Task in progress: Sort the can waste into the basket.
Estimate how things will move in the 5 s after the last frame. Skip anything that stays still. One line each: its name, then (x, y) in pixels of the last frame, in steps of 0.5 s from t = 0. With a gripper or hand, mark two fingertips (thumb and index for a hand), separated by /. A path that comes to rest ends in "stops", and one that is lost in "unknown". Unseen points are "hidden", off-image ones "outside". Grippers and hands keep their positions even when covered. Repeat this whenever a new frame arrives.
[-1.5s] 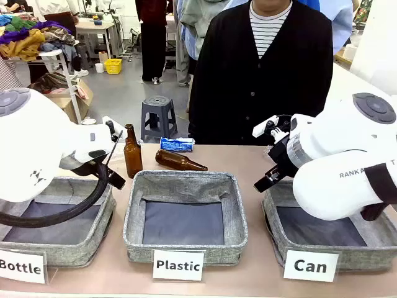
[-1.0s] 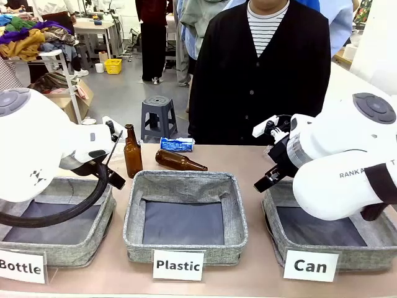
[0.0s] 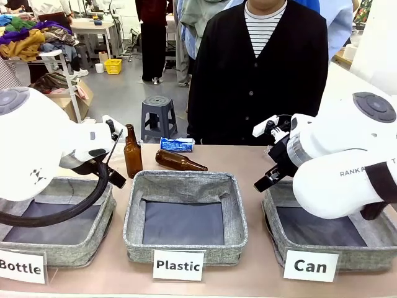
plastic water bottle with blue cap: (285, 161) (285, 161) (285, 161) (285, 161) (285, 161) (285, 161) (287, 161) (288, 157) (278, 144) (241, 147) (202, 181)
human hand: outside outside outside (215, 138)/(210, 142) (244, 118)/(242, 125) (280, 135)/(278, 148) (292, 148)/(291, 162) (292, 147)/(295, 161) (281, 138)/(285, 148) (245, 136)/(248, 145) (209, 169)/(212, 182)
robot's left gripper: (122, 187)/(100, 172) (105, 159)/(87, 158) outside outside outside outside (54, 111)/(44, 128) (60, 113)/(49, 127) (63, 105)/(56, 113) (62, 124)/(64, 115) (69, 134)/(68, 123)
robot's right gripper: (277, 171)/(256, 186) (292, 156)/(276, 151) (375, 162)/(382, 132) (369, 166)/(375, 137) (376, 167)/(383, 138) stops

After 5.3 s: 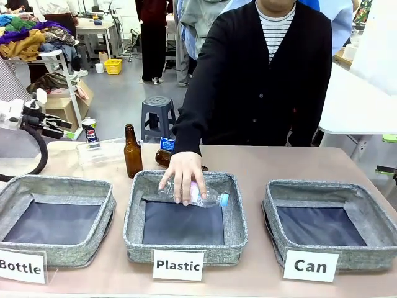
plastic water bottle with blue cap: (192, 194) (183, 212) (174, 230) (173, 230) (174, 233) stops
black Pepsi can: (91, 133) (91, 133) (91, 133) (91, 132) (83, 123) (83, 119) (105, 130) (127, 141) (150, 152) (209, 160) (292, 165)
human hand: (202, 181)/(204, 198) (218, 144)/(217, 156) (234, 107)/(230, 114) outside outside outside outside outside (144, 133)/(127, 144) outside outside
robot's left gripper: (74, 136)/(72, 126) (85, 136)/(85, 126) (93, 135)/(93, 126) (96, 132)/(96, 130) (94, 130)/(93, 126) (51, 108)/(56, 106) outside/(13, 173) outside/(12, 158) (86, 152)/(100, 145) (267, 175)/(269, 164) (274, 175)/(275, 165)
robot's right gripper: (375, 168)/(382, 138) (375, 168)/(382, 138) (375, 168)/(382, 138) (375, 168)/(382, 138) (375, 168)/(382, 138) (375, 168)/(382, 138) (375, 168)/(382, 138) (375, 168)/(382, 139) outside outside outside

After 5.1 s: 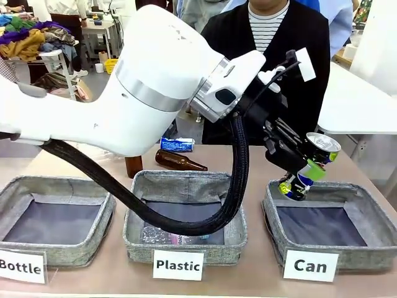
clear unlabeled plastic bottle: (109, 148) hidden (131, 83) (152, 129) (167, 173) (183, 213) (189, 211) stops
black Pepsi can: (309, 166) (310, 166) (307, 155) (338, 162) (357, 161) (348, 224) (357, 236) stops
human hand: outside outside outside (169, 121)/(155, 134) (177, 157)/(166, 176) (173, 153)/(178, 169) (180, 138)/(182, 149) (197, 142)/(194, 148) (208, 143)/(201, 147) outside outside
robot's left gripper: (274, 175)/(275, 165) (321, 176)/(318, 165) (320, 160)/(315, 150) (348, 168)/(341, 159) (373, 172)/(353, 149) (372, 174)/(353, 152) (361, 175)/(342, 152) (302, 170)/(289, 150) (297, 147)/(280, 136) (297, 147)/(280, 136) (296, 138)/(276, 133)
robot's right gripper: outside outside outside outside outside outside outside outside (392, 179)/(393, 147) (300, 174)/(296, 142) (338, 168)/(336, 136)

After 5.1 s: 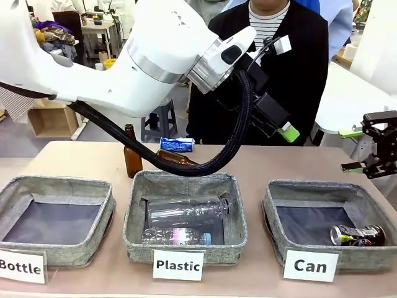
brown glass bottle: (179, 162) (179, 162) (179, 162) (179, 162) (187, 143) (202, 112) (147, 132) (96, 155) (62, 189) (71, 219) (69, 221)
human hand: outside (208, 142)/(201, 146) (214, 109)/(211, 115) (189, 150)/(177, 165) (189, 135)/(183, 151) (201, 104)/(197, 122) (154, 128)/(138, 141) (110, 154)/(84, 160) (81, 183)/(47, 187) (75, 188)/(48, 194) (96, 120)/(85, 130)
robot's left gripper: (296, 138)/(276, 133) (152, 117)/(144, 131) (25, 152)/(34, 171) (29, 153)/(38, 171) (29, 152)/(38, 171) (30, 151)/(38, 169) (74, 111)/(76, 129) outside outside outside outside
robot's right gripper: (341, 168)/(339, 136) (338, 169)/(336, 137) (330, 175)/(327, 142) stops

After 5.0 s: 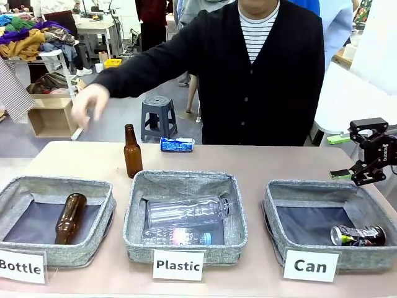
brown glass bottle: (133, 154) (133, 154) (133, 154) (133, 154) (133, 154) (133, 154) (133, 154) (133, 154) (133, 154) (131, 153) (121, 150)
human hand: (96, 120)/(85, 130) (196, 83)/(194, 88) (208, 140)/(203, 145) outside outside (204, 132)/(201, 137) (200, 121)/(196, 128) (181, 135)/(167, 144) (161, 148)/(138, 159) (145, 159)/(122, 166) (134, 158)/(112, 156)
robot's left gripper: outside (29, 105)/(29, 123) (51, 105)/(45, 122) (51, 88)/(46, 102) (110, 81)/(106, 77) (151, 94)/(148, 81) (145, 92)/(145, 80) (33, 37)/(38, 33) outside outside (25, 67)/(26, 63)

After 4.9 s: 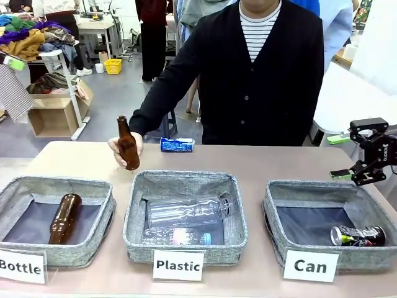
brown glass bottle: (128, 146) (94, 168) (81, 202) (81, 217) stops
human hand: (140, 155)/(119, 152) (111, 173)/(82, 169) (101, 198)/(72, 196) (99, 189)/(81, 192) (151, 122)/(140, 128) (215, 105)/(213, 110) outside outside outside outside outside
robot's left gripper: (20, 67)/(21, 63) outside outside outside (2, 83)/(5, 83) (43, 87)/(45, 79) (132, 104)/(136, 86) (160, 121)/(166, 106) (173, 136)/(178, 122) (178, 152)/(182, 139) (175, 153)/(176, 150)

